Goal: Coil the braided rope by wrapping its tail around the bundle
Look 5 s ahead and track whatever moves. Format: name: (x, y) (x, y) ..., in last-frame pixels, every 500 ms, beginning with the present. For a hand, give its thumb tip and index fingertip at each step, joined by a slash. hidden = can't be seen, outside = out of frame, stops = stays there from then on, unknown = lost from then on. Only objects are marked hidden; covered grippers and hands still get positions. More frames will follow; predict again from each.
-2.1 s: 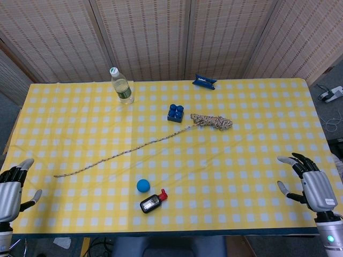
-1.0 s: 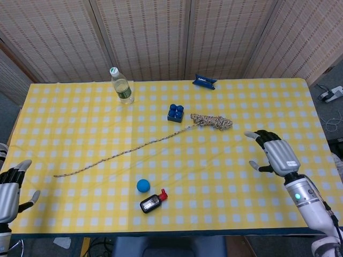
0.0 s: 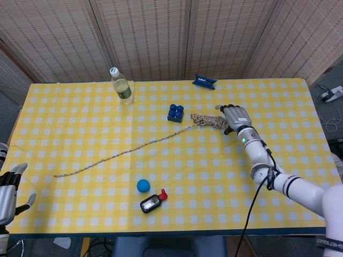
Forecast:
braided rope: (182, 131) (182, 131) (182, 131) (183, 133) (181, 135) (180, 136) (183, 139) (185, 141) (186, 142) stops
left hand: (35, 194)/(27, 164) (33, 195)/(25, 165) (33, 196)/(25, 166) (34, 196)/(26, 167) (34, 191)/(27, 161) (44, 173)/(43, 148) (66, 164)/(68, 147) (81, 167)/(83, 155) (86, 170)/(88, 161) (89, 170)/(90, 164) (89, 170)/(91, 166)
right hand: (221, 130)/(215, 107) (215, 128)/(211, 109) (215, 131)/(211, 115) (214, 131)/(212, 118) (206, 129)/(204, 117) (202, 131)/(200, 118) (206, 134)/(203, 121) (206, 136)/(203, 124) (206, 137)/(203, 126) stops

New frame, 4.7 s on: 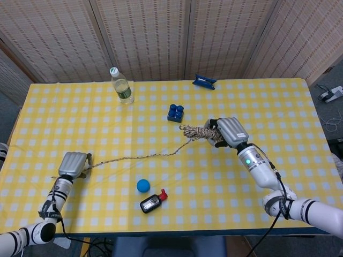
braided rope: (188, 142) (188, 142) (189, 141) (188, 140) (176, 140) (153, 140) (140, 142) (134, 150) (135, 156) (143, 150) (153, 137)
left hand: (89, 170)/(91, 165) (89, 169)/(91, 166) (90, 169)/(91, 167) (90, 165)/(91, 162) (91, 153)/(90, 150) (111, 146)/(110, 144) (132, 138)/(131, 135) (134, 124)/(133, 122) (120, 112)/(118, 109) (106, 114)/(104, 111) (94, 123)/(92, 120)
right hand: (207, 138)/(204, 126) (208, 138)/(205, 126) (208, 138)/(206, 126) (207, 138)/(204, 126) (193, 139)/(190, 126) (166, 141)/(161, 129) (150, 146)/(142, 131) (142, 155)/(134, 141) (144, 162)/(135, 148) (152, 157)/(144, 142) (162, 145)/(157, 126)

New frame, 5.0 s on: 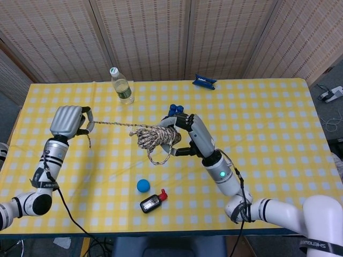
braided rope: (153, 137) (163, 122) (165, 109) (153, 114) (143, 120) (134, 132) (131, 142) (141, 140) (152, 129) (159, 117) (154, 110)
left hand: (94, 123)/(92, 120) (84, 129)/(82, 126) (84, 127)/(82, 125) (107, 124)/(106, 121) (129, 119)/(128, 115) (141, 105)/(140, 103) (127, 96)/(125, 93) (108, 107)/(106, 104) (97, 117)/(95, 114) (92, 120)/(91, 117) (99, 121)/(97, 118)
right hand: (162, 145)/(157, 126) (172, 129)/(168, 110) (174, 116)/(173, 99) (161, 121)/(159, 105) (148, 127)/(145, 111) (138, 139)/(133, 123) (139, 150)/(132, 134) (148, 147)/(141, 132) (159, 138)/(153, 119) (165, 126)/(162, 108) (160, 117)/(158, 101)

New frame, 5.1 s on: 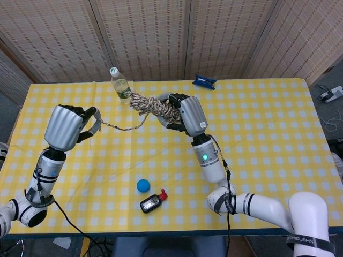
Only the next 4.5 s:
braided rope: (152, 109) (139, 118) (132, 132) (128, 140) (137, 135) (144, 128) (149, 123) (156, 124) (178, 126) (193, 128)
left hand: (100, 122)/(99, 118) (118, 123)/(117, 120) (132, 117)/(131, 115) (129, 110)/(128, 107) (115, 108)/(114, 105) (108, 116)/(107, 113) (104, 125)/(104, 117) (92, 131)/(93, 106) (59, 140)/(56, 113) (35, 156)/(29, 131)
right hand: (158, 116)/(156, 100) (145, 125)/(142, 109) (137, 138)/(131, 123) (135, 146)/(128, 131) (144, 143)/(139, 127) (150, 136)/(145, 118) (154, 131)/(150, 112) (161, 131)/(156, 113) (182, 132)/(178, 116) (198, 135)/(195, 119)

